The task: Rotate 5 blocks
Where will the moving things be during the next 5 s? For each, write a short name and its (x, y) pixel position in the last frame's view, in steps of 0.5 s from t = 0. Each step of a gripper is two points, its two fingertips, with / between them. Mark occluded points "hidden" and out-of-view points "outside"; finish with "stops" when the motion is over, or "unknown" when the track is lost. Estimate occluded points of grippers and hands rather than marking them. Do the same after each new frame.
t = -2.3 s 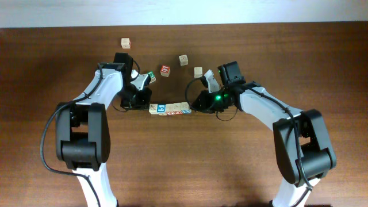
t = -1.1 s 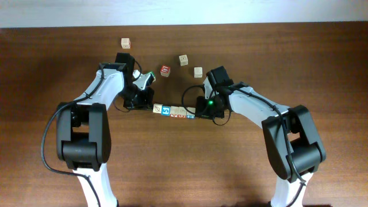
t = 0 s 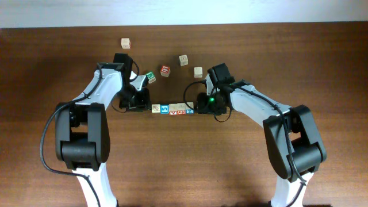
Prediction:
robot's left gripper: (142, 109)/(150, 108) (147, 109)/(147, 109) (136, 100)/(137, 100) (132, 85)/(133, 85) (132, 85)/(133, 84) (132, 85)/(133, 84) (132, 85)/(132, 85) (134, 93)/(134, 93) (143, 106)/(143, 106) (146, 103)/(146, 103) (149, 108)/(149, 108)
robot's right gripper: (194, 109)/(204, 110) (198, 112)/(205, 113) (197, 102)/(203, 102) (169, 114)/(171, 114) (167, 117)/(169, 117) (167, 116)/(168, 116) (166, 117)/(168, 117) (196, 98)/(196, 98) (206, 107)/(206, 107) (203, 111)/(204, 111) (202, 110)/(202, 111)

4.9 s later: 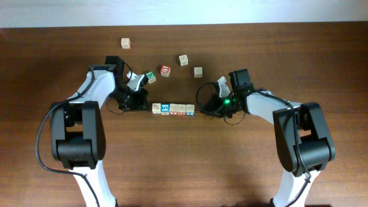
robot's left gripper: (148, 107)/(148, 107) (152, 106)/(152, 106) (149, 107)/(149, 107) (151, 104)/(151, 104) (128, 97)/(128, 97) (152, 105)/(152, 105) stops
robot's right gripper: (202, 111)/(202, 111) (202, 111)/(202, 111) (202, 110)/(202, 110) (202, 108)/(202, 108) (202, 108)/(202, 108) (202, 108)/(202, 108) (200, 109)/(200, 109) (199, 111)/(199, 111) (196, 111)/(196, 111) (195, 109)/(195, 109) (193, 109)/(193, 109)

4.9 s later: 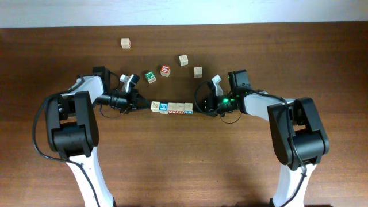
wooden block with brown round picture: (155, 106) (152, 106) (147, 105) (147, 106) (152, 107) (153, 107) (154, 107) (155, 107) (157, 107) stops
wooden block with blue 5: (164, 108) (160, 106) (154, 105) (154, 106) (160, 108) (162, 108) (162, 109) (163, 109) (165, 109) (167, 107) (169, 106)
wooden block with red A side: (172, 108) (168, 106) (162, 104) (162, 105) (169, 109) (170, 109) (170, 109) (171, 109) (174, 109) (175, 108) (177, 107)
wooden block with red 6 side: (180, 108) (176, 106) (169, 103) (169, 104) (177, 109) (178, 109) (179, 110) (180, 110) (182, 110) (183, 109) (185, 108)
wooden block with blue side: (189, 108) (184, 105) (177, 101) (177, 103) (185, 109) (186, 110) (187, 110) (188, 110) (190, 110) (191, 110) (193, 108)
robot's left gripper: (150, 105)/(150, 105) (147, 105)/(147, 105) (145, 106)/(145, 106) (144, 106)/(144, 106) (148, 107)/(148, 107) (140, 105)/(140, 105) (141, 105)/(141, 105) (145, 105)/(145, 105) (152, 106)/(152, 106) (153, 104)/(153, 104) (157, 102)/(157, 102)
robot's right gripper: (194, 109)/(194, 109) (189, 106)/(189, 106) (179, 102)/(179, 102) (181, 102)/(181, 102) (192, 110)/(192, 110) (196, 111)/(197, 111) (195, 113)/(195, 113) (195, 113)/(195, 113) (196, 113)/(196, 113) (196, 113)/(196, 113) (199, 110)/(199, 110)

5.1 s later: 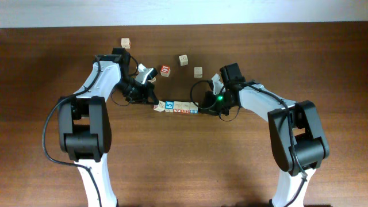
robot's left gripper: (157, 102)/(157, 102) (154, 98)/(154, 98) (146, 97)/(146, 97) (154, 103)/(154, 103) (156, 103)/(156, 103) stops

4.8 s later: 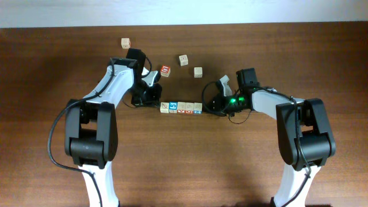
robot's right gripper: (203, 110)/(203, 110) (203, 110)/(203, 110) (199, 109)/(199, 109) (198, 109)/(198, 109) (189, 111)/(190, 111) (207, 106)/(207, 106) (207, 110)/(207, 110) (203, 111)/(203, 111) (201, 110)/(201, 110) (199, 111)/(199, 111) (196, 106)/(196, 106)

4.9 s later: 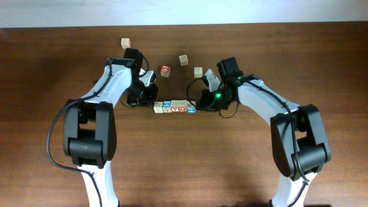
robot's left gripper: (153, 104)/(153, 104) (152, 104)/(152, 104) (153, 104)/(153, 104) (155, 105)/(155, 105) (155, 106)/(155, 106) (149, 105)/(151, 105) (134, 87)/(137, 87) (111, 54)/(126, 53) (103, 54)/(116, 52) (107, 57)/(119, 55) (107, 58)/(119, 56)
robot's right gripper: (197, 107)/(197, 107) (190, 102)/(190, 102) (193, 103)/(193, 103) (199, 111)/(199, 111) (199, 112)/(199, 112) (198, 108)/(202, 108) (217, 95)/(223, 97) (213, 98)/(216, 99) (192, 120)/(192, 120) (192, 120)/(192, 120) (192, 117)/(193, 117)

